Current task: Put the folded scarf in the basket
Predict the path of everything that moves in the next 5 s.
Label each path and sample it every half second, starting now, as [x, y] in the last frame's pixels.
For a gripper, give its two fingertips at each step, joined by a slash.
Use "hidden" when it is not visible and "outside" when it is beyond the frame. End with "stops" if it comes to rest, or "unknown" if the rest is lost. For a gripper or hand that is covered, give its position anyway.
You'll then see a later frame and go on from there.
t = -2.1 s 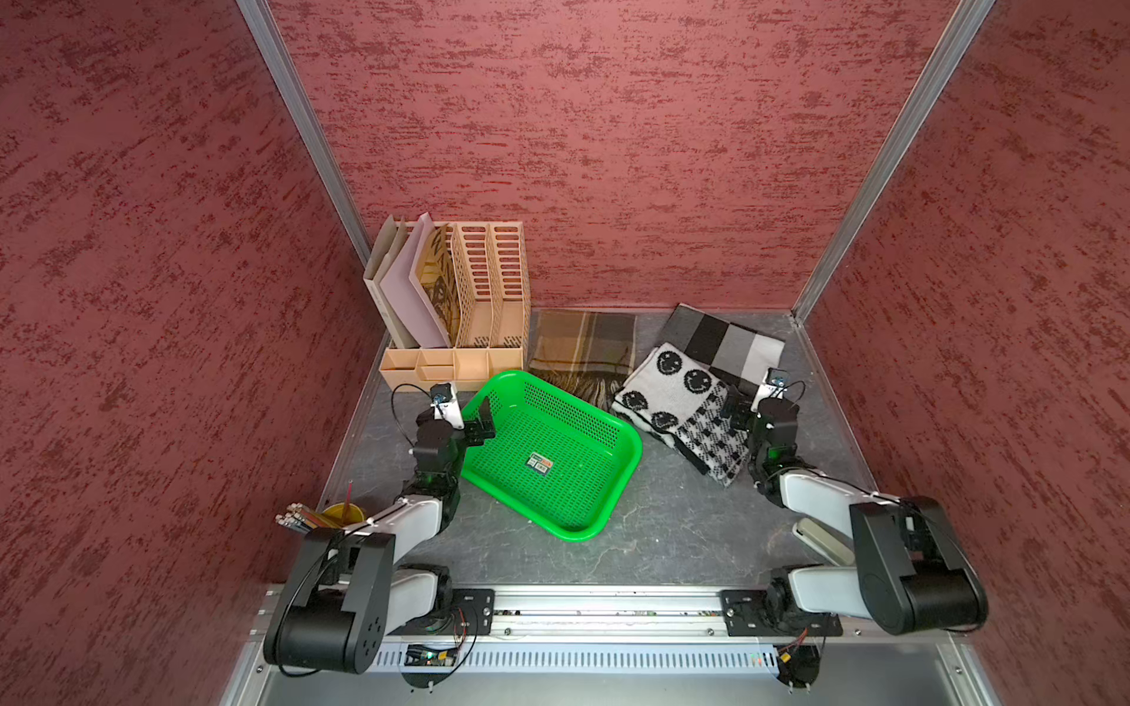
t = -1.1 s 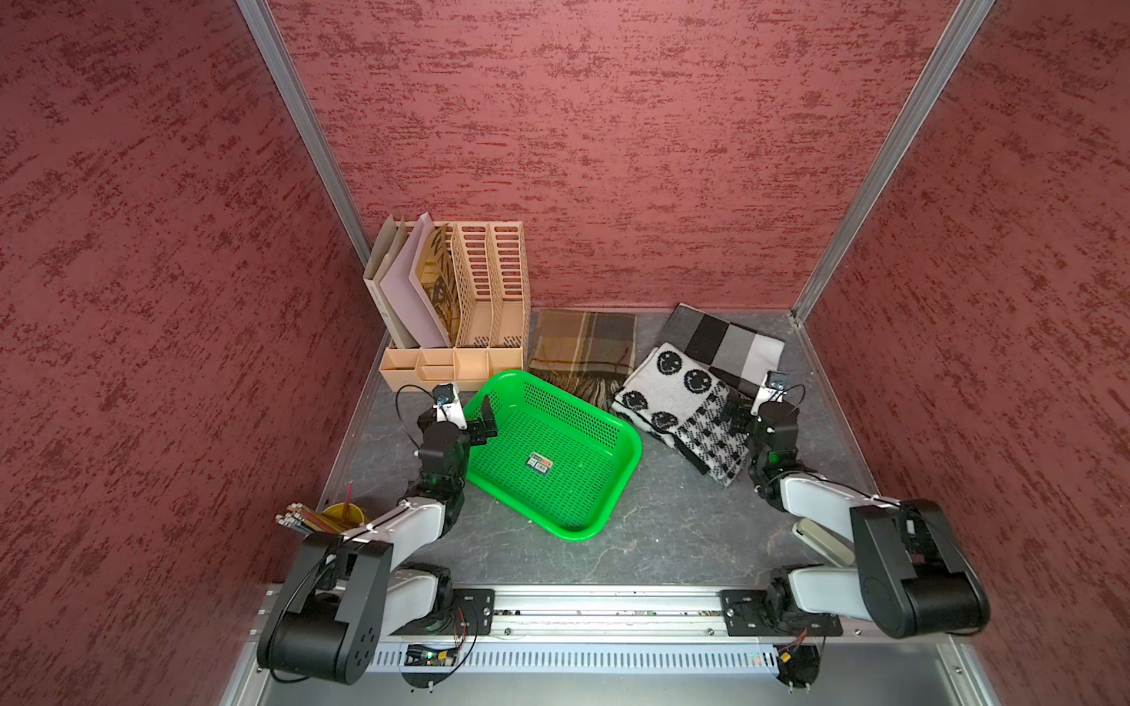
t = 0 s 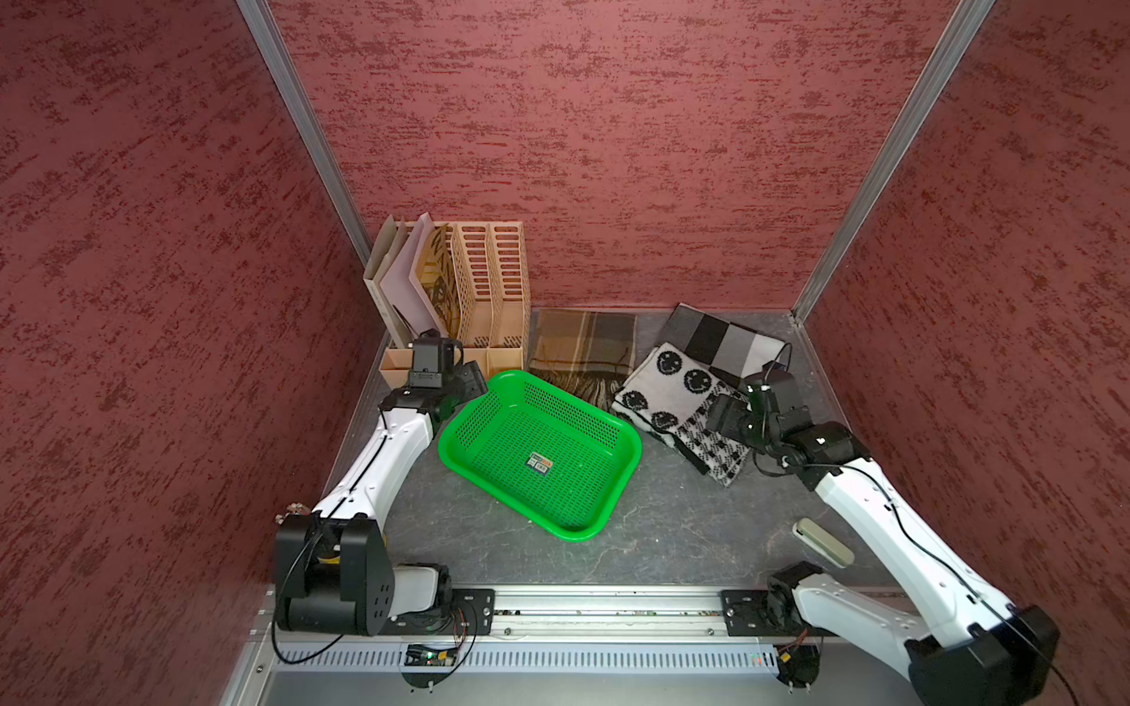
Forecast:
green plastic basket: [540, 455] [540, 455] [544, 459] [554, 467] [556, 468] [556, 468] [549, 478] stops
robot's left gripper: [451, 386]/[479, 375] [462, 387]/[490, 378] [479, 394]/[492, 393] [480, 429]/[482, 428] [485, 427]/[495, 424] [502, 469]/[507, 468] [527, 506]/[529, 505] [541, 416]/[562, 408] [620, 368]/[640, 364] [632, 386]/[650, 384] [636, 403]/[638, 403]
robot's right gripper: [710, 409]/[749, 425] [710, 420]/[750, 439] [706, 423]/[744, 441] [706, 433]/[743, 451] [715, 431]/[753, 452] [714, 430]/[755, 453] [730, 428]/[766, 456] [724, 442]/[757, 467] [725, 439]/[757, 464] [722, 440]/[753, 466] [733, 432]/[766, 460]

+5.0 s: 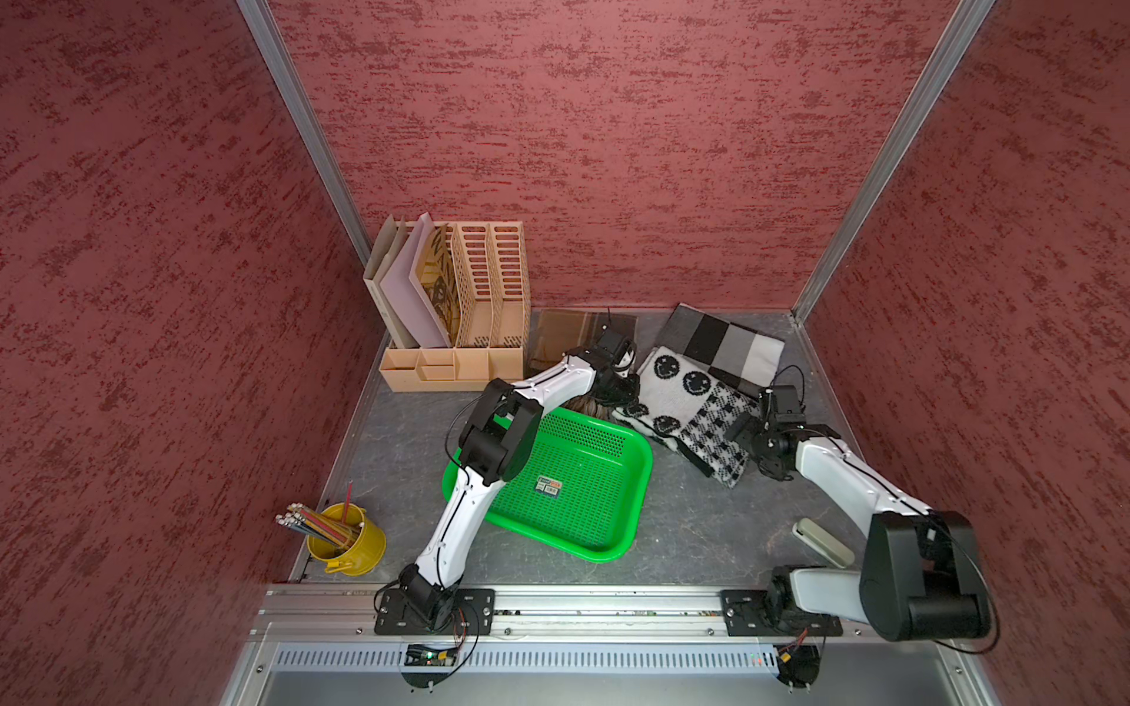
smiley and houndstooth scarf: [687, 413] [696, 422] [695, 421] [694, 420] [695, 421] [698, 421] [699, 422] [703, 423] [712, 427] stops
robot's left gripper: [636, 404]/[638, 403] [629, 424]/[644, 424] [611, 388]/[623, 384] [604, 371]/[612, 367] [590, 358]/[603, 351] [627, 375]/[646, 370] [629, 403]/[649, 400] [643, 412]/[659, 410] [643, 421]/[661, 419] stops
robot's right gripper: [733, 432]/[766, 460] [740, 429]/[774, 454] [735, 438]/[763, 457] [738, 440]/[764, 458] [737, 442]/[763, 460] [753, 449]/[767, 457] [751, 446]/[777, 460] [749, 444]/[782, 463] [760, 430]/[795, 452] [751, 439]/[781, 458] [757, 442]/[765, 447]

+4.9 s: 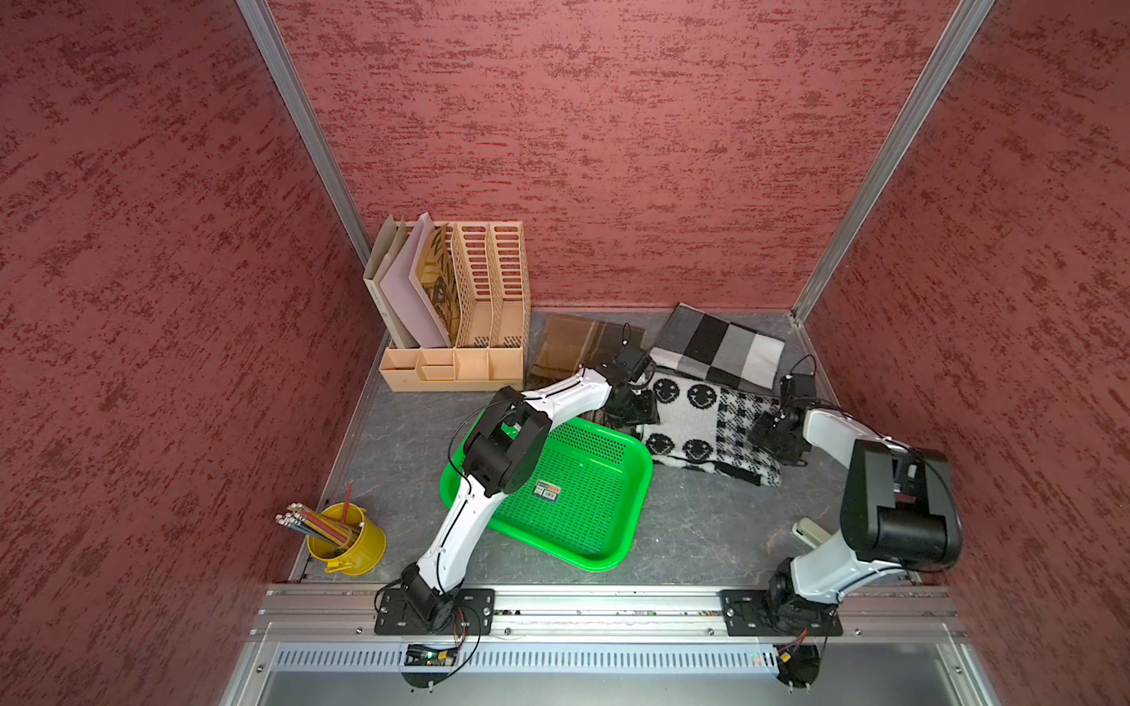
smiley and houndstooth scarf: [712, 427] [722, 427] [736, 429] [744, 432] [747, 433] [747, 435] [732, 421] [688, 397] [584, 424] [547, 455] [538, 469]
robot's left gripper: [639, 425]/[660, 422] [639, 418]/[661, 414] [668, 424]/[690, 423] [676, 410]/[699, 410] [684, 409]/[705, 410] [700, 417]/[702, 417] [703, 391]/[705, 390] [661, 353]/[663, 353] [560, 383]/[562, 382] [512, 418]/[515, 418] [509, 427]/[512, 426]
robot's right gripper: [754, 440]/[771, 451] [778, 439]/[780, 440] [793, 434]/[795, 435] [803, 444]/[805, 445] [804, 444]/[805, 445] [801, 440]/[803, 441] [790, 428]/[791, 429] [749, 404]/[751, 405] [642, 439]/[643, 440] [593, 465]/[594, 465] [588, 479]/[590, 480]

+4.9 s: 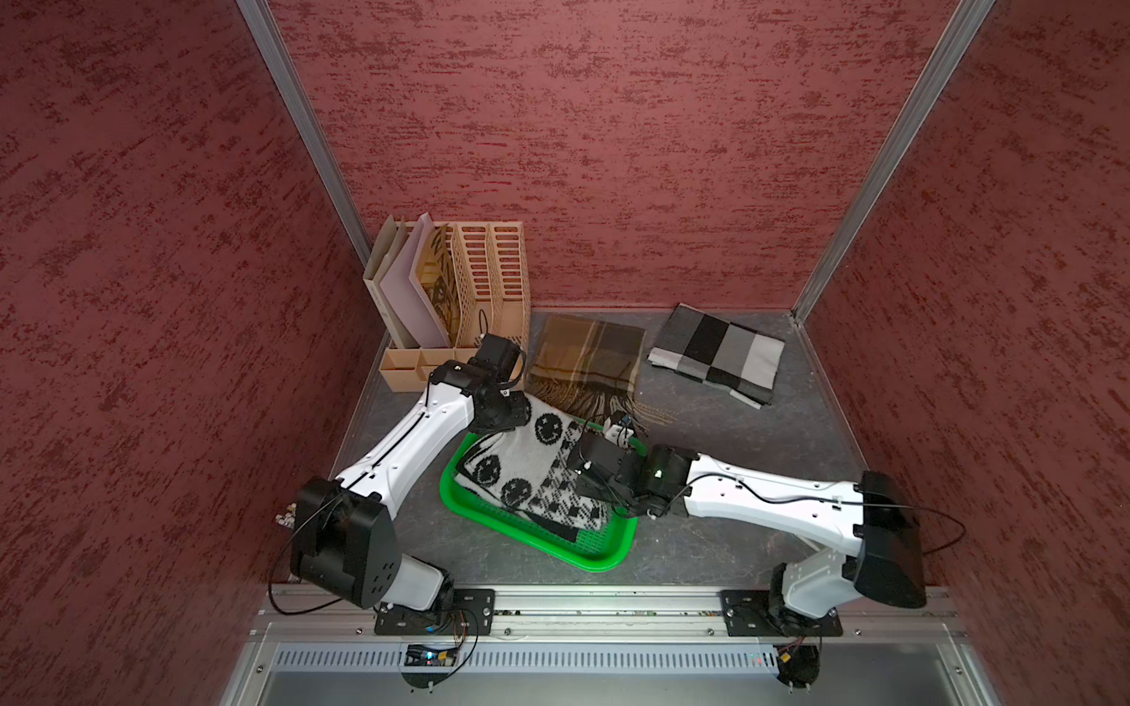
green plastic basket: [547, 484] [547, 484] [551, 484] [581, 492] [620, 496] stops
smiley and houndstooth scarf: [537, 468] [543, 481] [547, 484] [581, 494] [618, 499] stops
black and grey checked scarf: [717, 351] [717, 351] [717, 351] [717, 351] [717, 351] [717, 351] [717, 351] [717, 353] [720, 384] stops
robot's left gripper: [509, 424]/[512, 423] [509, 445]/[512, 445] [509, 447]/[516, 447] [526, 467]/[545, 467] [560, 481]/[569, 481] [553, 471]/[569, 471] [553, 427]/[568, 424] [597, 386]/[610, 382] [649, 376]/[663, 374] [653, 382]/[675, 381] [655, 385]/[674, 384]
robot's right gripper: [587, 477]/[588, 477] [594, 491]/[595, 492] [604, 497]/[607, 497] [645, 495]/[658, 497] [678, 497]/[709, 499] [679, 474]/[718, 479] [716, 380]/[744, 393] [695, 358]/[719, 367] [705, 415]/[731, 420] [720, 386]/[752, 397] [769, 391]/[796, 412]

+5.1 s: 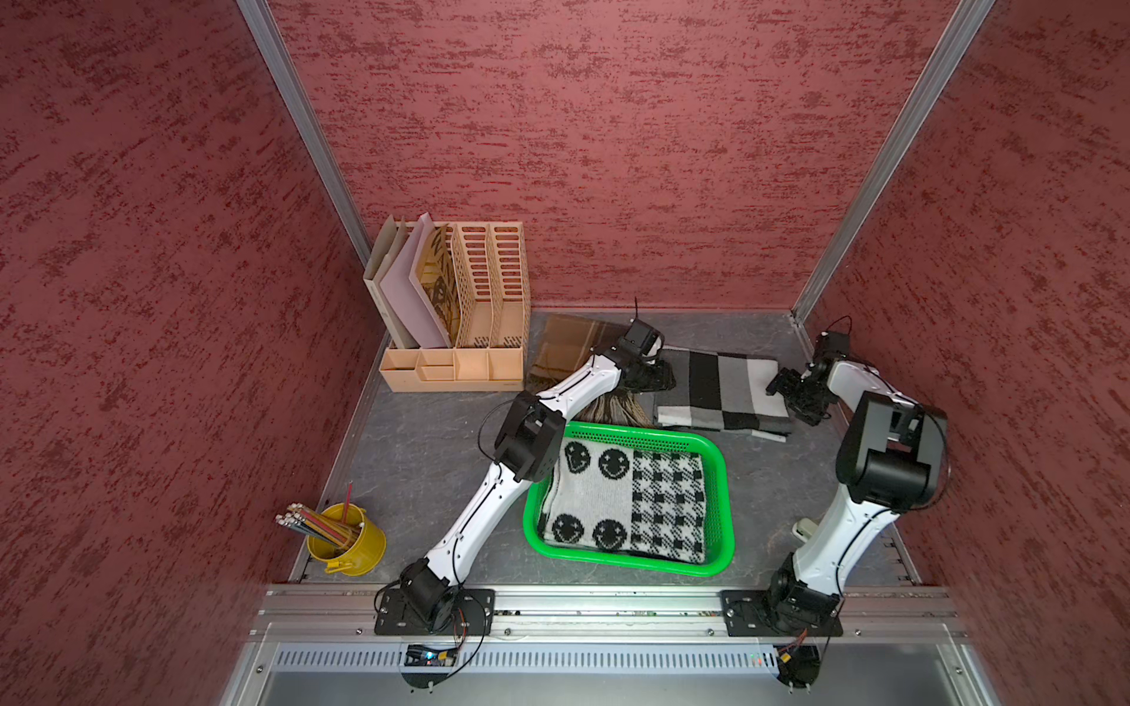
black and grey checked scarf: [720, 392] [720, 392] [719, 390] [717, 388] [715, 381] [703, 362] [673, 390] [644, 438] [635, 463] [632, 474] [630, 481]
robot's left gripper: [656, 385]/[676, 384] [665, 392]/[679, 390] [674, 389]/[680, 388] [677, 386]/[680, 385] [683, 366]/[686, 365] [669, 337]/[672, 336] [628, 363]/[632, 363] [594, 412]/[597, 412] [581, 442]/[585, 442] [572, 468]/[576, 468] [570, 471]/[574, 471]
robot's right gripper: [770, 391]/[797, 413] [762, 391]/[787, 411] [757, 395]/[769, 404] [759, 390]/[761, 392] [758, 373]/[760, 375] [743, 353]/[746, 354] [723, 382]/[726, 384] [704, 430]/[707, 432] [686, 463]/[689, 464] [689, 475]/[692, 476] [688, 486]/[692, 487]

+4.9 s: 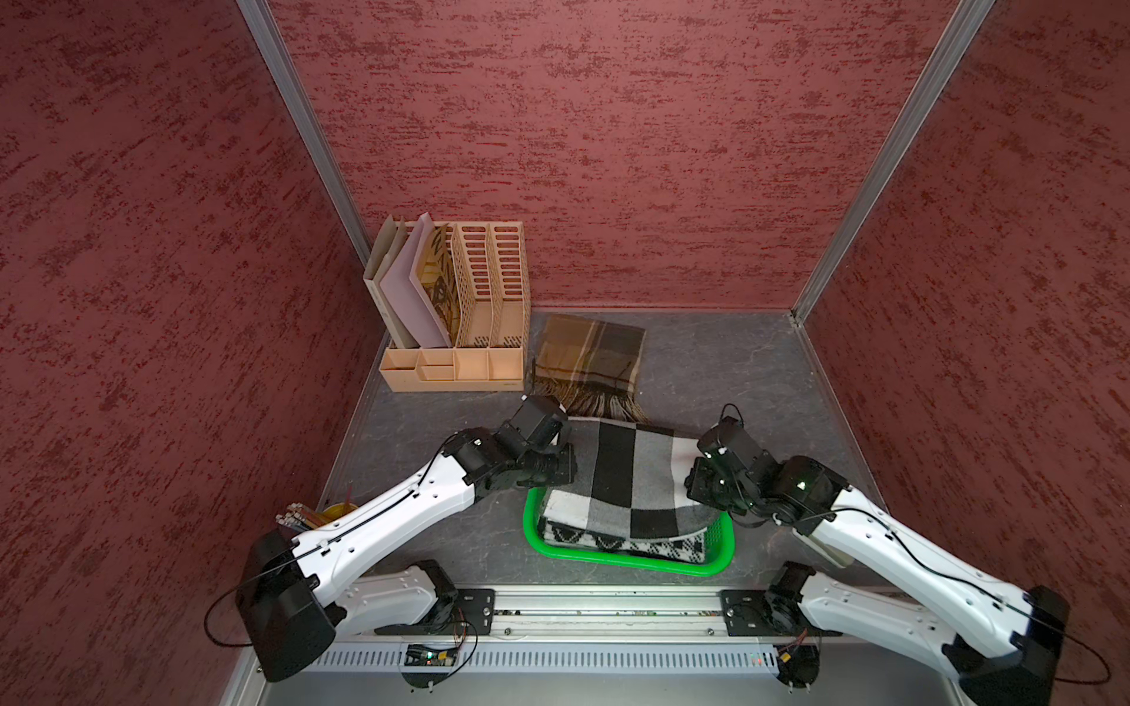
brown plaid fringed scarf: [586, 360] [586, 360] [586, 360] [586, 360] [586, 360] [586, 360] [587, 361] [595, 365] [623, 376] [632, 379] [634, 379]
robot's left gripper: [571, 469]/[575, 469] [565, 485]/[569, 485] [552, 489]/[568, 488] [548, 455]/[563, 452] [544, 420]/[558, 416] [537, 408]/[550, 403] [505, 407]/[518, 400] [519, 401]/[531, 395] [551, 382]/[568, 375] [574, 372]/[593, 366] [585, 378]/[599, 372]
robot's right gripper: [687, 483]/[691, 484] [690, 494]/[694, 495] [692, 495]/[720, 504] [695, 487]/[713, 491] [646, 383]/[668, 392] [622, 374]/[642, 383] [622, 375]/[635, 381] [638, 384]/[639, 384] [671, 395]/[671, 395] [679, 396]/[682, 397] [669, 371]/[690, 376]

